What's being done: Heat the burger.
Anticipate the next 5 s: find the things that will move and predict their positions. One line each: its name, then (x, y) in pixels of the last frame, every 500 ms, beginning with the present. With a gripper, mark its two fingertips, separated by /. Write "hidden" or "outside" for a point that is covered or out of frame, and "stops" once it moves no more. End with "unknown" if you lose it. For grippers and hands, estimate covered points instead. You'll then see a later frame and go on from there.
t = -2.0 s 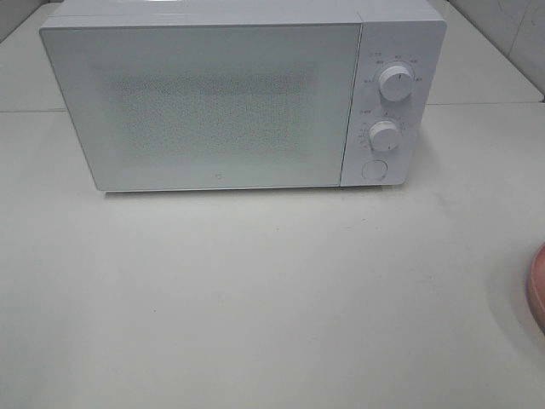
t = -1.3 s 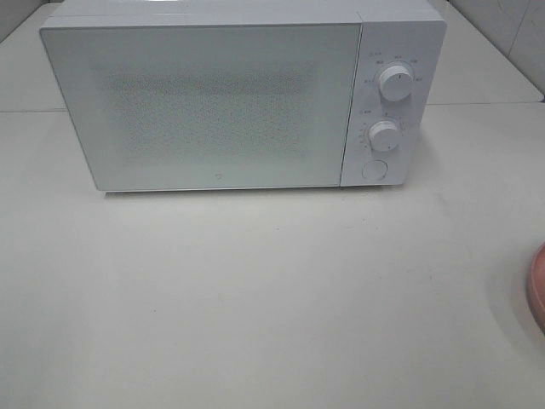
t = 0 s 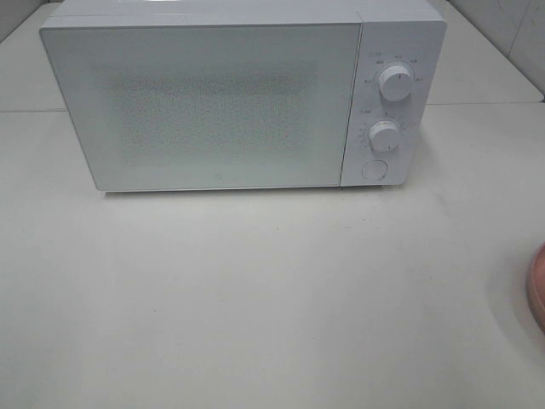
black robot gripper: outside outside (482, 109)/(487, 104) (456, 132)/(461, 126) (433, 151)/(438, 146) (433, 159)/(437, 154) (439, 166)/(441, 159) (433, 190)/(433, 184) (421, 221)/(421, 215) (407, 211)/(407, 205) (390, 194)/(390, 188)

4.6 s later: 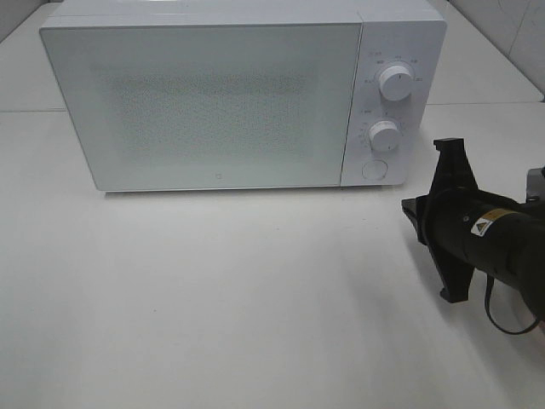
white microwave door: (211, 107) (211, 107) (211, 107) (211, 107) (211, 107) (211, 107) (189, 133) (152, 175) (135, 191) stops
black robot gripper: (404, 207)/(404, 201) (386, 190)/(386, 185) (372, 177)/(372, 171) (371, 174)/(371, 168) (370, 170)/(370, 164) (367, 171)/(367, 165) (364, 172)/(364, 166) (364, 172)/(364, 166) (364, 172)/(364, 166) (364, 177)/(363, 171) (361, 191)/(360, 185)

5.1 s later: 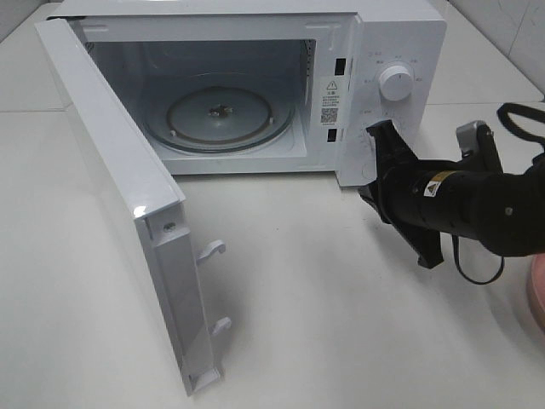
black robot gripper: (360, 194)/(359, 188) (387, 209)/(397, 196) (413, 224)/(434, 203) (486, 246)/(518, 226) (536, 251)/(543, 239) (525, 261)/(543, 249) (513, 270)/(543, 259) (504, 295)/(543, 281) (502, 314)/(543, 299) (525, 311)/(543, 300) (536, 307)/(543, 299)

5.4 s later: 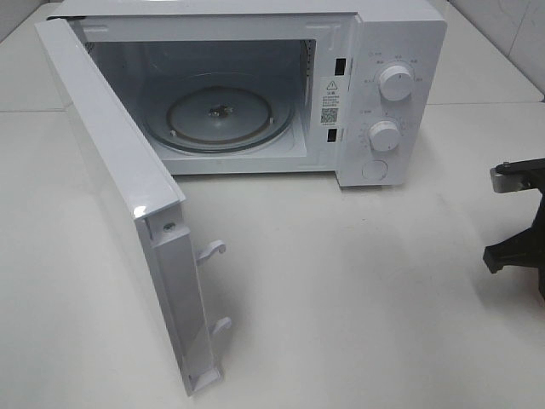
pink plate: hidden hidden hidden hidden hidden (543, 273) (543, 278) (536, 270) (512, 245) (484, 230) (433, 223)
burger with lettuce: hidden hidden hidden hidden hidden hidden hidden hidden (539, 230) (524, 212) (471, 196)
black robot gripper: (543, 302)/(543, 294) (543, 302)/(543, 294) (543, 302)/(543, 295) (543, 298)/(543, 291) (543, 307)/(543, 298) (543, 314)/(543, 305) (543, 325)/(543, 315) (543, 319)/(543, 308) (537, 295)/(537, 284) (517, 279)/(518, 268) (476, 270)/(476, 259)

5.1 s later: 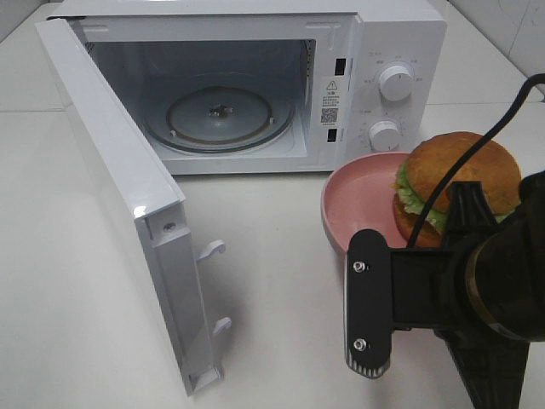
pink plate: (422, 222) (378, 226) (344, 226) (332, 216) (323, 205) (314, 195) (295, 190) (275, 187) (253, 173) (235, 155) (222, 138)
burger with lettuce: (458, 193) (400, 191) (362, 185) (348, 173) (340, 163) (332, 152) (314, 148) (293, 146) (269, 135) (252, 118) (239, 103)
black robot gripper: (467, 268)/(467, 257) (436, 268)/(434, 256) (409, 260)/(406, 250) (402, 245)/(399, 235) (397, 233)/(394, 222) (393, 221)/(389, 210) (377, 215)/(373, 205) (358, 212)/(354, 202) (324, 194)/(321, 185) (301, 175)/(298, 166) (281, 157)/(277, 148)

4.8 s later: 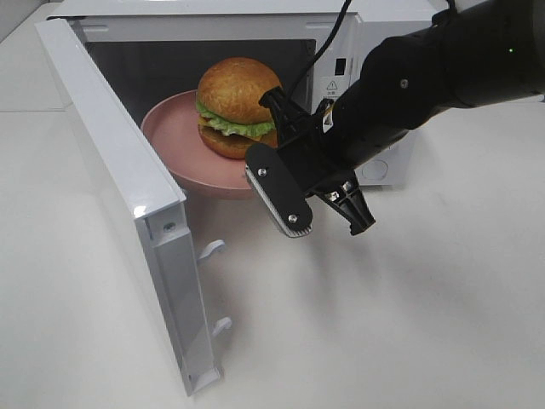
pink plate: (224, 144) (219, 130) (213, 127) (215, 117) stops
burger with lettuce: (241, 107) (235, 95) (228, 93) (227, 85) (226, 88) stops
black robot gripper: (287, 163)/(284, 154) (272, 147)/(268, 139) (259, 143)/(255, 135) (254, 133)/(250, 124) (251, 135)/(247, 126) (250, 145)/(243, 117) (256, 159)/(244, 99) (275, 174)/(261, 98) (293, 185)/(297, 100) (329, 165)/(366, 170) (399, 170)/(458, 209)

